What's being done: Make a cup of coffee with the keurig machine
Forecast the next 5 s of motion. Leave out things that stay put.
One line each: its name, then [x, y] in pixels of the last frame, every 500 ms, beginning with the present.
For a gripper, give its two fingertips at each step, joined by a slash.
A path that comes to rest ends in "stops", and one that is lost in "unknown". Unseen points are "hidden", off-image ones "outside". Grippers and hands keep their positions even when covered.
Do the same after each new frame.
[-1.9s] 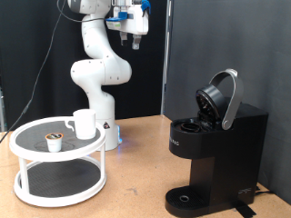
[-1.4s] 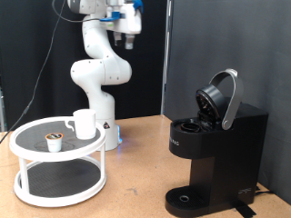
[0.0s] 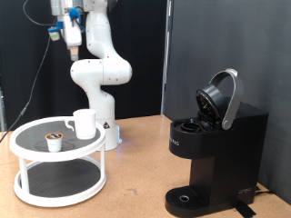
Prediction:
gripper: [72, 56]/[74, 60] [53, 60]/[55, 64] [48, 62]/[49, 68] [51, 81]/[52, 87] [50, 96]/[50, 104] [50, 112]/[50, 121] [49, 126]/[50, 135] [50, 134]/[50, 143] [50, 137]/[51, 144] stops

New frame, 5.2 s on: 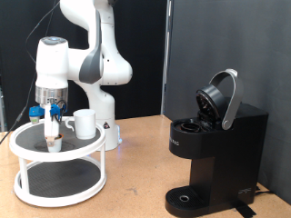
white coffee pod with orange rim: [54, 142] [54, 142] [54, 143] [55, 139] [55, 133] [53, 122] [55, 118] [56, 93] [59, 81] [82, 74] [110, 68]
gripper: [50, 137]/[51, 144] [51, 136]/[51, 145] [54, 136]/[53, 144] [55, 135]/[54, 144] [57, 130]/[57, 134] [55, 116]/[55, 120] [56, 112]/[56, 116] [57, 88]/[57, 90] [57, 75]/[57, 77] [82, 69]/[82, 71] [101, 66]/[101, 67]

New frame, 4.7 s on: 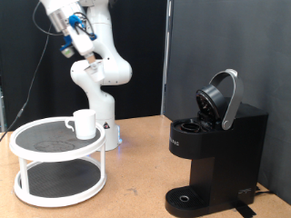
white coffee pod with orange rim: [95, 72] [120, 65] [148, 63] [177, 66] [187, 74] [184, 84] [181, 101] [182, 114] [185, 118] [188, 121] [190, 124]
gripper: [95, 67]/[96, 68] [111, 62]/[111, 63] [147, 58]/[148, 59] [175, 62]/[177, 64] [188, 66]/[192, 67] [182, 79]/[185, 81] [179, 95]/[182, 98] [180, 108]/[183, 111] [185, 112]/[188, 116] [186, 114]/[191, 120] [188, 108]/[196, 115]

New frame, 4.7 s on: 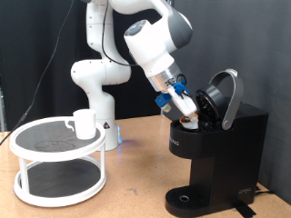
gripper: [187, 113]/[193, 120] [188, 104]/[197, 111] [185, 108]/[194, 116] [186, 109]/[194, 117] [178, 100]/[184, 106] [179, 89]/[185, 96] [179, 64]/[185, 66] [180, 54]/[186, 57] [202, 46]/[210, 48] [225, 49]/[235, 50] [243, 54]/[256, 55]

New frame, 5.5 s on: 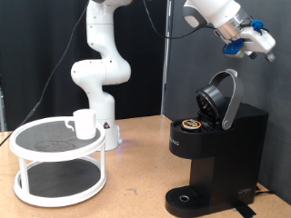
black Keurig lid with silver handle: [219, 99] [219, 99] [216, 99] [213, 100] [210, 101] [204, 109] [200, 116] [200, 119] stops
gripper: [255, 57]/[269, 59] [252, 62]/[259, 63] [242, 70]/[242, 70] [231, 71]/[231, 71] [214, 71]/[214, 71] [192, 82]/[192, 82] [174, 104]/[174, 104] [169, 122]/[169, 122] [169, 121]/[169, 121] [171, 119]/[171, 119] [171, 108]/[171, 108]

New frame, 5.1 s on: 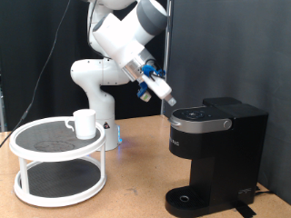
gripper: [173, 104]/[173, 104] [168, 100]/[168, 100] [143, 97]/[143, 97] [128, 93]/[128, 93] [111, 84]/[111, 84] [87, 77]/[87, 77] [79, 77]/[79, 77] [66, 80]/[66, 80] [60, 91]/[60, 92] [60, 104]/[62, 110] [64, 112]/[67, 120]

